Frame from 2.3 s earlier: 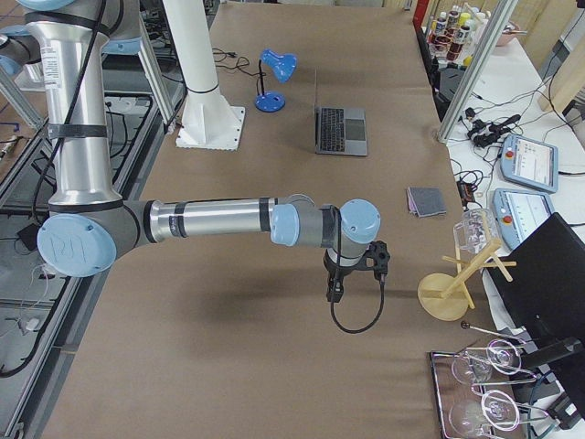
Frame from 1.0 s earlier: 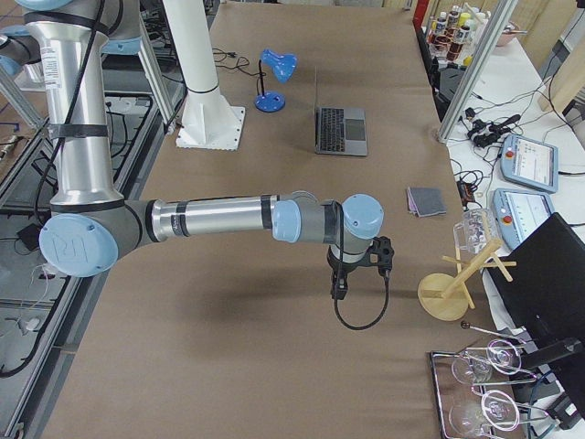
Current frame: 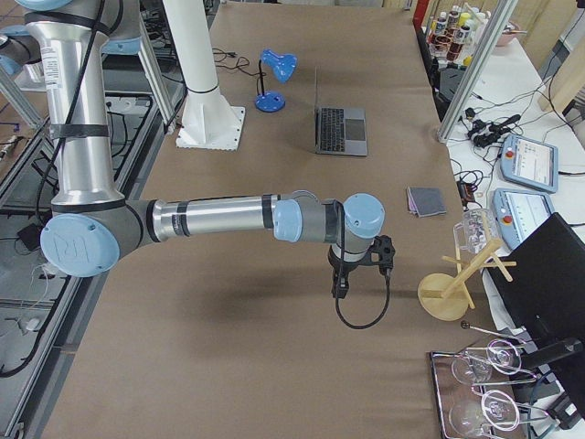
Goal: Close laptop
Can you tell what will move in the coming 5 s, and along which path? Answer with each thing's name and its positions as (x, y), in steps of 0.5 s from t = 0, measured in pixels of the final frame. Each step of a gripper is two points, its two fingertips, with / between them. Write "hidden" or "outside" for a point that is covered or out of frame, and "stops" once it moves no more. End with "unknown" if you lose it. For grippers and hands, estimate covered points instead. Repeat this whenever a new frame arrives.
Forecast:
left gripper: (335, 298)/(342, 298) (336, 297)/(343, 297) (337, 296)/(345, 296) (340, 294)/(347, 294) (344, 291)/(351, 291) (348, 281)/(355, 281) (352, 229)/(359, 229) (357, 177)/(362, 177) (338, 148)/(344, 148) (318, 127)/(323, 127) (311, 123)/(316, 123)
right gripper: outside outside outside outside outside outside outside (351, 19)/(354, 20) (341, 31)/(344, 32) (329, 44)/(332, 45) (320, 56)/(323, 57)

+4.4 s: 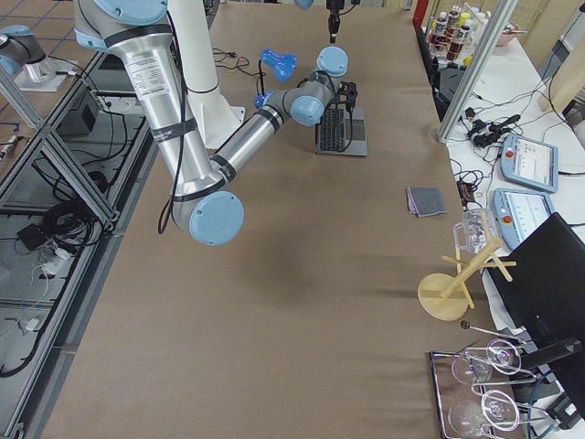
left gripper: (319, 127)/(324, 127) (312, 124)/(317, 124) (304, 120)/(310, 120) (300, 117)/(305, 117) (311, 115)/(316, 115) (322, 114)/(327, 114) (332, 114)/(338, 114) (344, 119)/(349, 119) (351, 131)/(356, 131) (354, 139)/(360, 139) (361, 141)/(366, 141)
right gripper: (331, 42)/(334, 43) (321, 54)/(324, 55) (311, 66)/(314, 67) (303, 76)/(307, 77) (308, 79)/(312, 80) (317, 81)/(321, 82) (331, 82)/(335, 83) (344, 89)/(348, 90) (351, 101)/(354, 102) (352, 109)/(356, 110) (354, 104)/(358, 105)

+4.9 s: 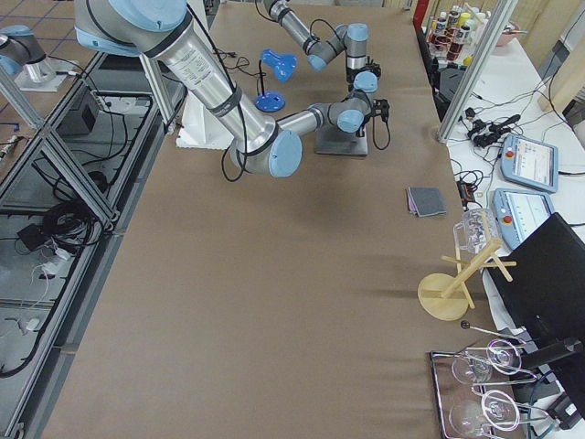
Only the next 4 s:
left gripper: (356, 137)/(362, 137) (371, 151)/(377, 151) (386, 165)/(392, 165) (401, 218)/(412, 217) (391, 260)/(402, 258) (361, 282)/(370, 281) (340, 297)/(348, 297) stops
right gripper: (352, 110)/(356, 111) (360, 91)/(364, 92) (368, 73)/(372, 74) (364, 41)/(368, 41) outside outside outside outside outside

